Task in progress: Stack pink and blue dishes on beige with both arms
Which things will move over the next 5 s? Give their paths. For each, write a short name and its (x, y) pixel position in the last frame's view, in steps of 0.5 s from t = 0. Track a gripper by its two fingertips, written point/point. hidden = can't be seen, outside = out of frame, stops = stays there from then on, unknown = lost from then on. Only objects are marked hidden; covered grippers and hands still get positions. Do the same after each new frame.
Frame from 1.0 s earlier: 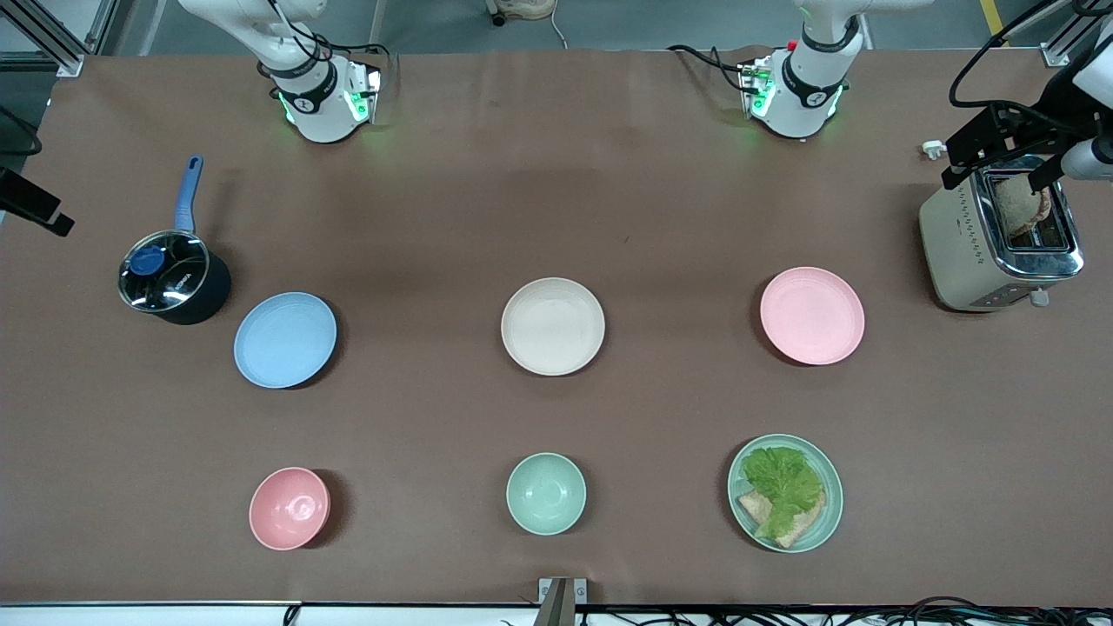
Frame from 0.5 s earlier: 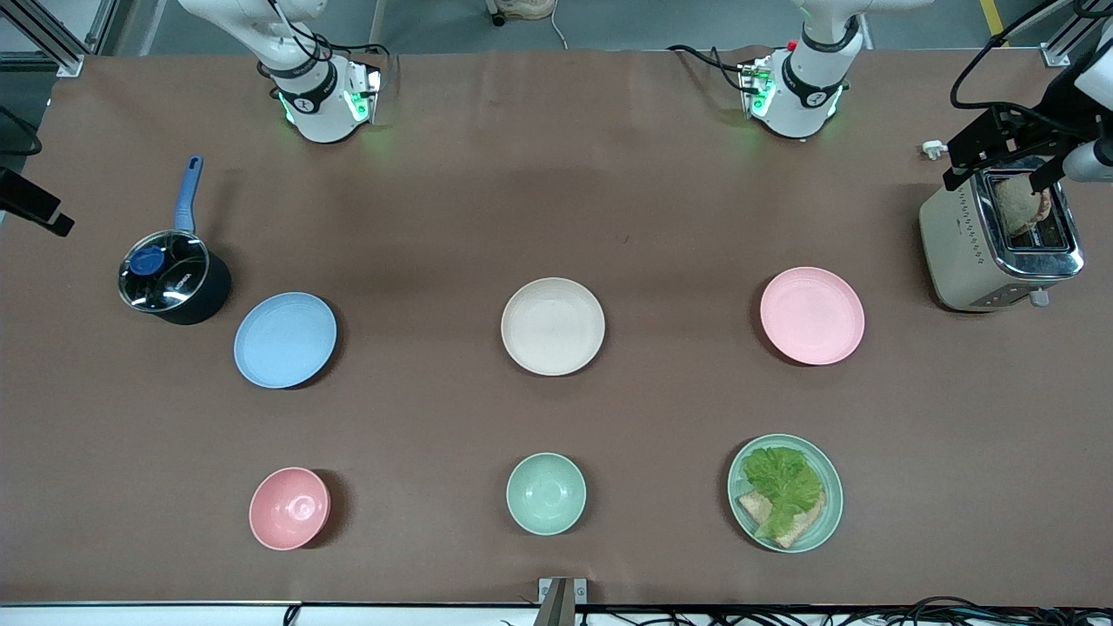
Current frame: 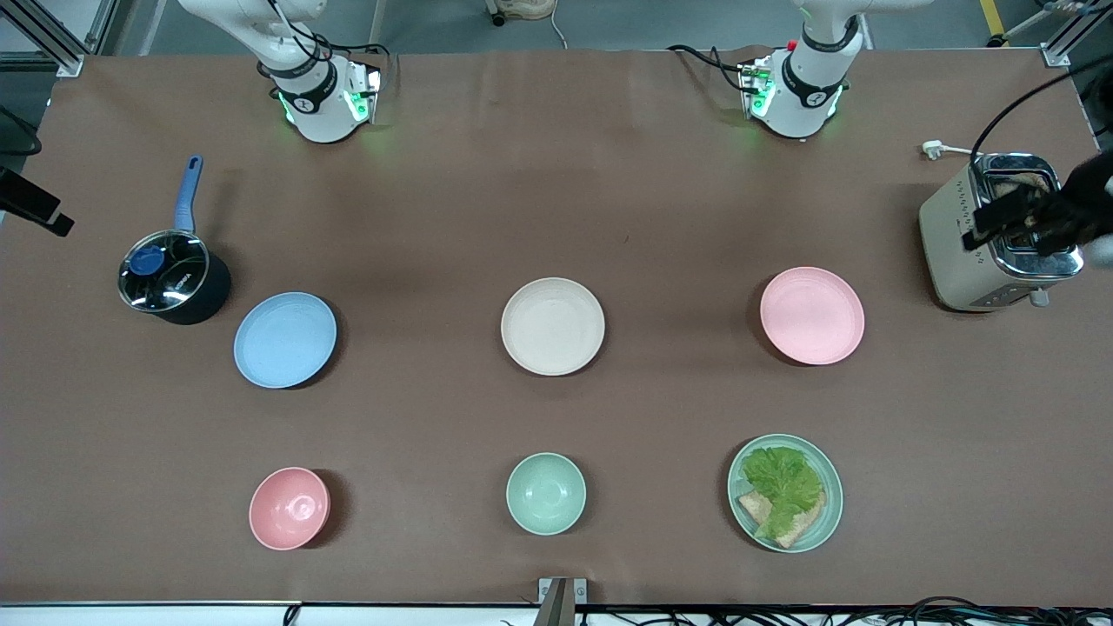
pink plate: (812, 315) (812, 315) (812, 315) (812, 315) (810, 320) (753, 295) (688, 302) (622, 310) (556, 319) stops
blue plate: (285, 339) (285, 339) (285, 339) (285, 339) (285, 339) (280, 342) (315, 345) (352, 347) (389, 349) (457, 332) (523, 314)
robot's left gripper: (964, 246)/(1029, 253) (883, 302)/(930, 315) (851, 327)/(887, 335) (838, 327)/(862, 334) (856, 330)/(857, 331) (804, 310)/(806, 311) (662, 316)/(664, 317) (610, 314)/(612, 314) (590, 317)/(600, 318) (600, 329)/(643, 333) (770, 310)/(832, 308)
robot's right gripper: outside/(67, 229) (73, 296)/(131, 299) (174, 346)/(218, 340) (211, 346)/(249, 339) (239, 342)/(253, 341) (233, 344)/(235, 343) (201, 343)/(202, 343) (268, 345)/(269, 345) (334, 342)/(336, 343) (388, 328)/(390, 329) (473, 306)/(474, 306)

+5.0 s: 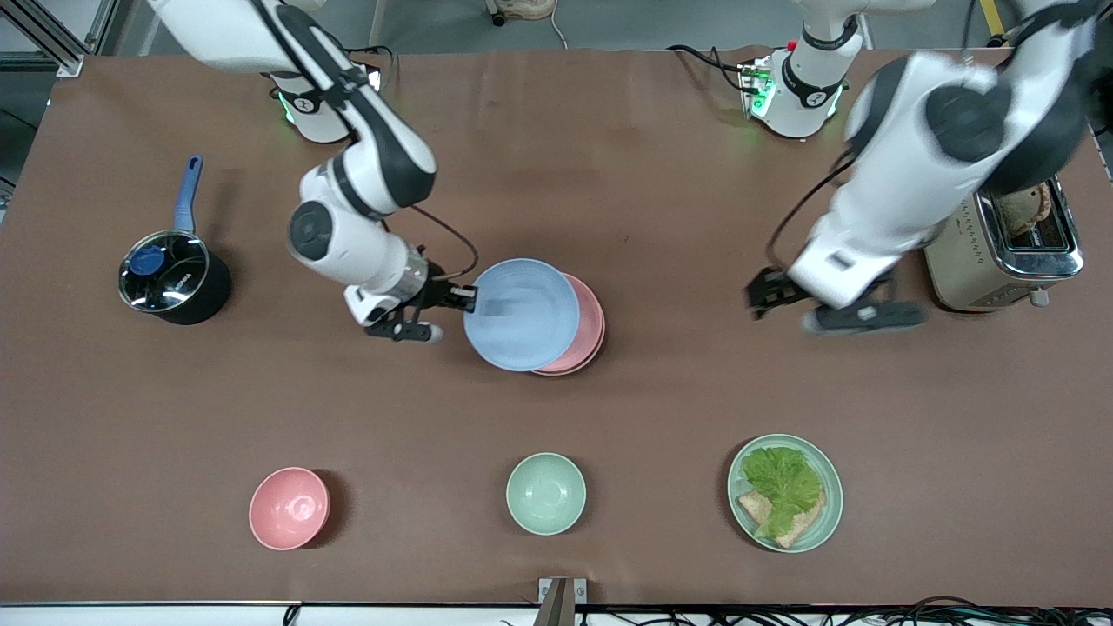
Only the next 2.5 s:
blue plate: (522, 315) (544, 304) stops
robot's left gripper: (755, 314)/(816, 311) (910, 243)/(982, 242) (969, 190)/(1045, 188) (979, 200)/(1057, 197) (972, 201)/(1049, 198) (968, 199)/(1047, 199)
robot's right gripper: (469, 307)/(471, 308) (494, 299)/(496, 299) (495, 306)/(503, 306) (378, 317)/(423, 319) (105, 269)/(163, 291) outside/(64, 234)

